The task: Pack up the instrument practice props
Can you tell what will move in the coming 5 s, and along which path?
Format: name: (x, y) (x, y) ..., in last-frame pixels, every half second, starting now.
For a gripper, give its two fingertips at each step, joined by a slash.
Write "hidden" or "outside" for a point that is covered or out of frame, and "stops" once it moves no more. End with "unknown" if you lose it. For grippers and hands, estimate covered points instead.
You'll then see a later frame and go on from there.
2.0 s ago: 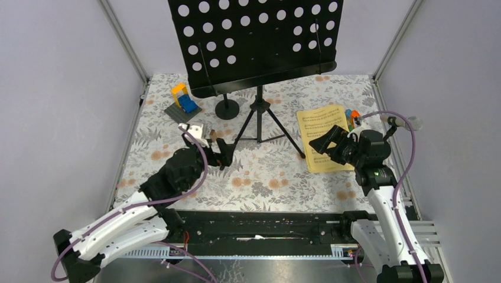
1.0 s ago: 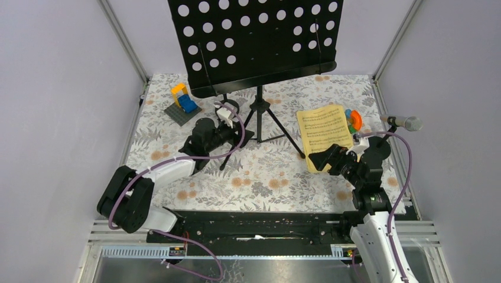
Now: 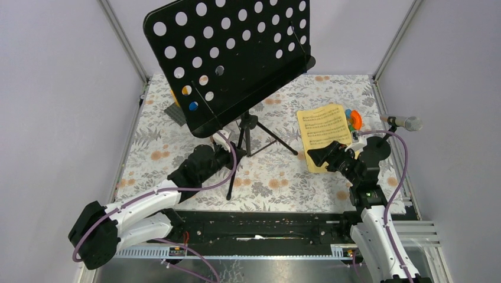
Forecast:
robot's left gripper: (243, 149)/(245, 150) (227, 139)/(246, 146) (215, 111)/(230, 119) (232, 90)/(242, 105) (247, 99)/(252, 112) (253, 109)/(255, 114) stops
robot's right gripper: (308, 151)/(321, 153) (308, 149)/(321, 152) (306, 150)/(319, 151) (307, 152)/(320, 151) (306, 152)/(319, 151) (306, 152)/(319, 151) (307, 142)/(316, 143) (271, 126)/(278, 132) (262, 114)/(264, 125) (251, 119)/(252, 127) (251, 119)/(251, 123)

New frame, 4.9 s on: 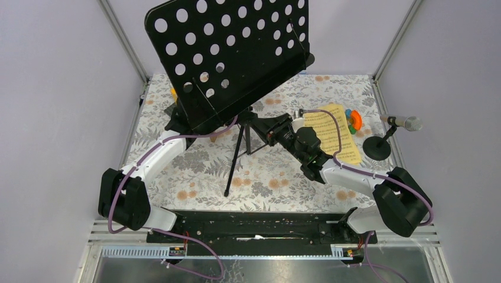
robot's right gripper: (251, 119)/(252, 123) (247, 118)/(248, 122) (245, 118)/(248, 118) (244, 119)/(248, 117) (243, 121)/(247, 118) (245, 127)/(247, 122) (248, 127)/(247, 123) (255, 135)/(258, 123) (259, 135)/(278, 127) (262, 125)/(271, 130) (247, 118)/(250, 126)

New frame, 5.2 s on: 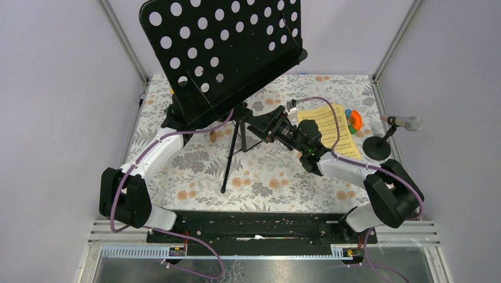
black perforated music stand: (225, 77) (225, 76) (224, 75) (223, 75) (222, 75) (221, 74) (219, 75) (217, 70) stops
robot's left gripper: (247, 104)/(249, 108) (247, 104)/(249, 108) (246, 103)/(247, 107) (245, 103)/(247, 106) (244, 102)/(246, 106) (243, 102)/(245, 106) (243, 103)/(245, 106) (240, 100)/(242, 103) stops
robot's right gripper: (247, 119)/(249, 126) (247, 117)/(248, 121) (245, 114)/(247, 119) (244, 116)/(245, 118) (243, 116)/(245, 116) (241, 119)/(245, 114) (243, 120)/(243, 116) (245, 130)/(248, 120) (252, 131)/(268, 124) (240, 114)/(247, 122) (238, 109)/(242, 120)

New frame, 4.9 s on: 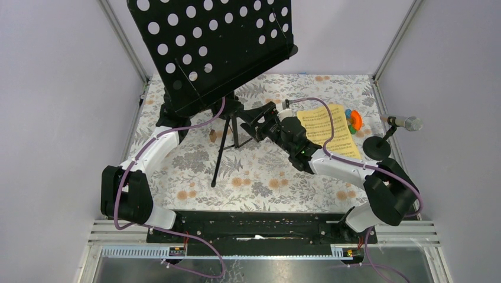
robot's right gripper: (237, 112)/(242, 123) (237, 111)/(239, 117) (237, 111)/(237, 114) (234, 112)/(238, 112) (236, 116)/(239, 110) (240, 116)/(241, 111) (253, 127)/(270, 112) (260, 114)/(275, 116) (241, 110)/(247, 119) (236, 111)/(238, 115) (236, 112)/(238, 114)

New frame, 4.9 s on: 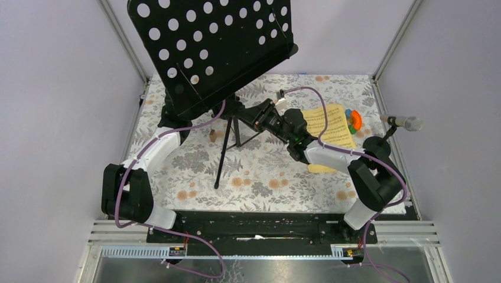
black perforated music stand: (215, 70) (212, 70) (215, 71) (216, 71) (226, 73) (231, 74) stops
robot's left gripper: (240, 98)/(241, 101) (238, 97)/(240, 100) (239, 98)/(241, 101) (240, 98)/(242, 101) (245, 99)/(247, 102) (253, 103)/(255, 107) (249, 101)/(256, 113) (240, 99)/(249, 111) (220, 108)/(234, 116) (231, 128)/(245, 135) (239, 133)/(245, 136)
robot's right gripper: (236, 112)/(238, 115) (233, 114)/(239, 111) (240, 114)/(243, 109) (254, 126)/(263, 114) (257, 149)/(274, 136) (261, 149)/(278, 137) (263, 154)/(279, 142) (264, 156)/(280, 144) (262, 149)/(279, 135) (264, 130)/(275, 119) (260, 122)/(264, 116)

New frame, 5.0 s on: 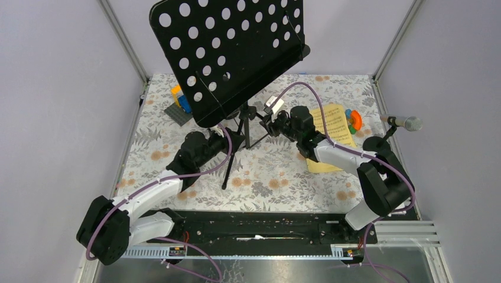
black perforated music stand: (232, 75) (241, 76) (261, 77) (268, 77) (272, 81) (252, 81) (257, 81) (271, 80) (270, 78) (284, 68) (294, 69)
robot's left gripper: (239, 133)/(245, 136) (249, 134)/(250, 135) (263, 133)/(265, 135) (267, 141)/(271, 145) (270, 145)/(273, 148) (269, 143)/(271, 145) (269, 144)/(271, 146) (273, 145)/(275, 147) (272, 145)/(274, 147) (257, 158)/(270, 172) (255, 154)/(270, 168)
robot's right gripper: (260, 122)/(265, 116) (264, 121)/(266, 118) (273, 122)/(275, 121) (271, 129)/(274, 127) (275, 134)/(280, 130) (274, 147)/(288, 134) (264, 138)/(281, 124) (261, 130)/(278, 117) (258, 126)/(275, 115) (261, 121)/(272, 115) (262, 124)/(273, 118)

